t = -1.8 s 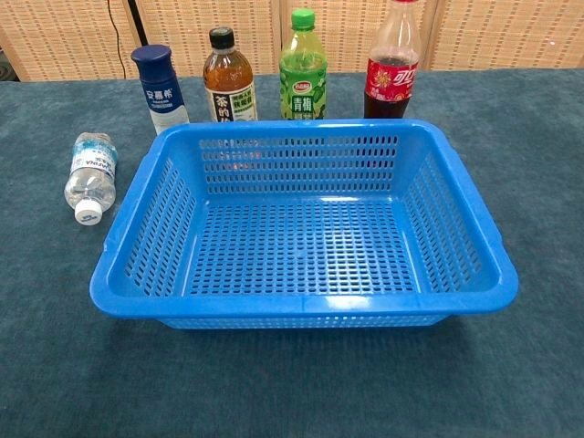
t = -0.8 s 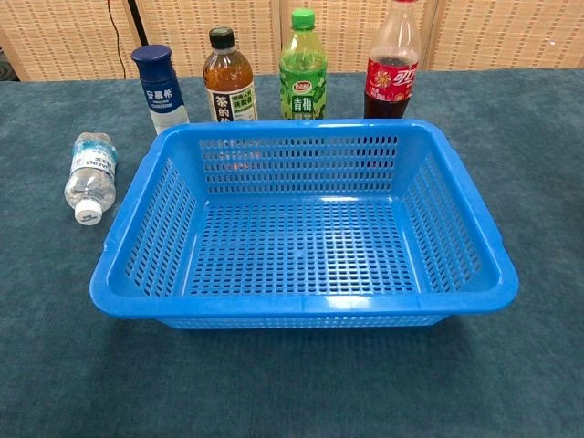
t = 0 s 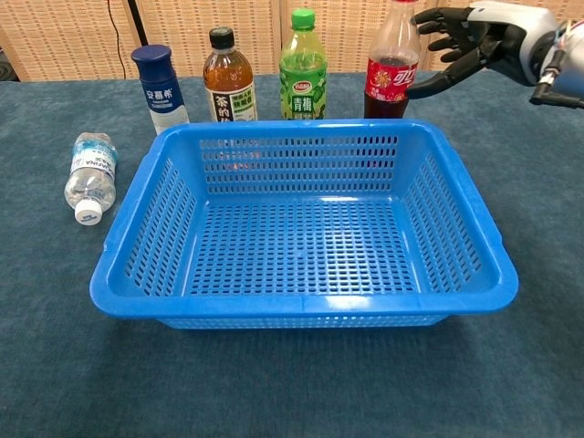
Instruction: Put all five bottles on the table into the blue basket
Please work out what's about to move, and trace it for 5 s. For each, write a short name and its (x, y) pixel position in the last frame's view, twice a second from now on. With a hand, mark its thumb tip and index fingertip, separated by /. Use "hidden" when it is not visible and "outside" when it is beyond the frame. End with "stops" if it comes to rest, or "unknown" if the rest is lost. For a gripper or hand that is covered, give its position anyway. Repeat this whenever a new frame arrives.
cola bottle with red label: (389, 87) (389, 87) (385, 60) (381, 16) (405, 43) (409, 93) (365, 127) (319, 168) (294, 221) (298, 235) (302, 247)
left robot hand: outside outside outside outside outside outside outside outside (11, 172)/(60, 98) (41, 211)/(118, 142) (66, 204)/(128, 156)
right robot hand: (407, 93)/(412, 20) (370, 92)/(377, 42) (358, 48)/(373, 9) outside outside (403, 90)/(413, 10) outside outside outside outside outside

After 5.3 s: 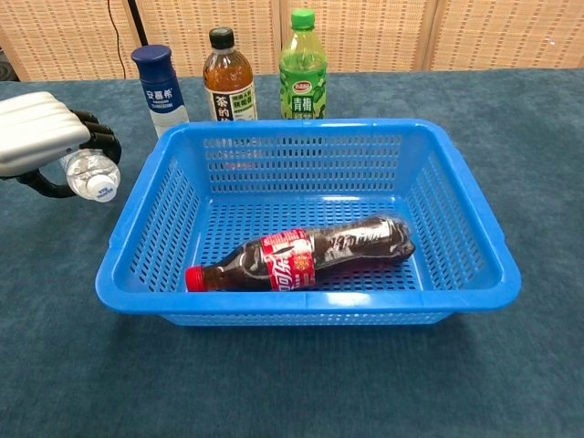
clear water bottle: (89, 164) (93, 90) (244, 124) (285, 146) (336, 201) (340, 211) stops
blue and white yogurt bottle: (165, 103) (165, 103) (165, 103) (165, 103) (165, 103) (165, 103) (165, 103) (165, 103) (165, 103) (154, 92) (103, 35)
left robot hand: (75, 191)/(117, 161) (63, 128)/(132, 78) (215, 154)/(283, 109) (274, 177)/(320, 126) (261, 151)/(330, 37) (108, 24)/(155, 0) (52, 88)/(36, 3) (141, 137)/(133, 66) (177, 136)/(186, 75) (171, 106)/(186, 97) (129, 31)/(145, 24)

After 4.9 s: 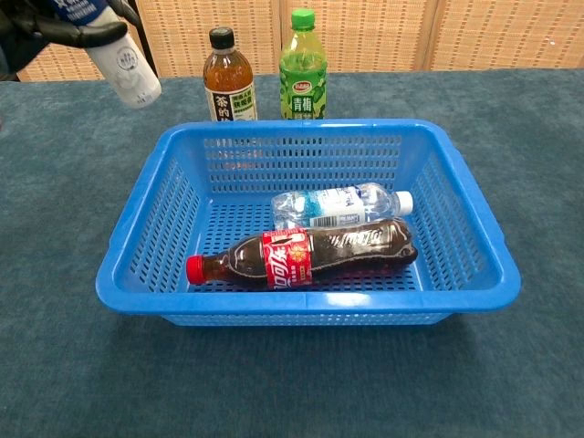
blue and white yogurt bottle: (100, 35) (115, 38) (195, 105) (199, 146) (208, 151) stops
green tea bottle: (303, 91) (303, 91) (303, 91) (303, 91) (303, 91) (303, 91) (303, 91) (303, 91) (303, 91) (304, 93) (315, 53)
left robot hand: (125, 29)/(139, 23) (143, 38)/(168, 31) (206, 97)/(221, 68) (153, 52)/(151, 0) outside outside outside outside outside outside outside
right robot hand: outside outside outside outside outside (524, 28)/(528, 10) (405, 94)/(398, 36) (359, 88)/(361, 31) (311, 70)/(324, 22) (297, 89)/(310, 47) (306, 55)/(319, 11)

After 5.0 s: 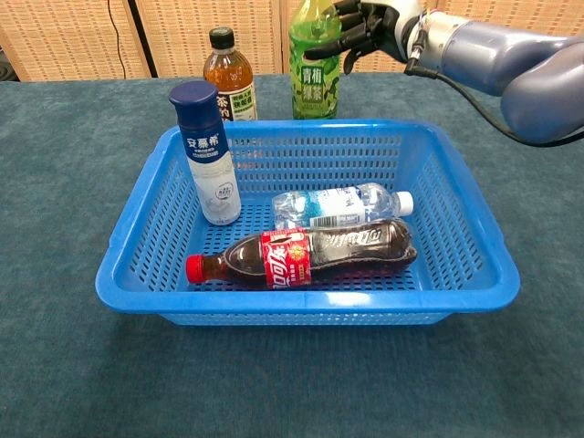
clear water bottle: (339, 207) (339, 207) (339, 207) (339, 207) (336, 210) (336, 217) stops
green tea bottle: (315, 53) (309, 2) (400, 5) (415, 71) (403, 108) (405, 126) (409, 130) stops
amber tea bottle with black cap: (232, 100) (232, 100) (232, 100) (232, 100) (232, 100) (232, 100) (232, 100) (232, 100) (232, 100) (232, 100) (234, 88)
left robot hand: outside outside outside outside outside outside outside (70, 41)/(60, 6) (153, 88)/(172, 20) (207, 107)/(227, 48) (239, 106)/(243, 56)
right robot hand: (306, 55)/(319, 11) outside (412, 0)/(415, 0) (412, 64)/(420, 5) (453, 119)/(436, 11) outside outside outside outside outside outside

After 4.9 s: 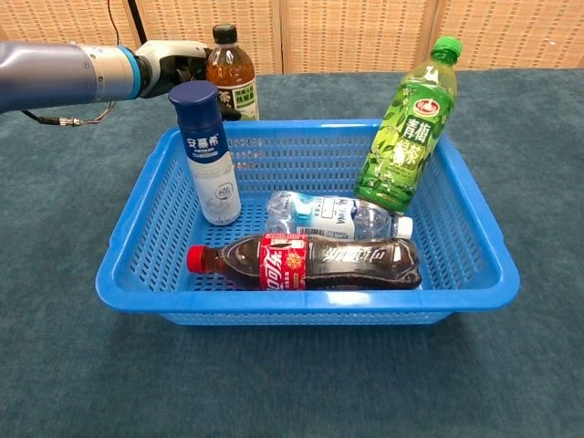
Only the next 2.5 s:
amber tea bottle with black cap: (235, 97) (233, 53) (246, 5) (332, 2) (356, 91) (327, 166)
left robot hand: (239, 116)/(243, 64) (240, 67)/(242, 24) (243, 0)/(255, 0) outside (345, 150)/(401, 32) (313, 193)/(413, 70)

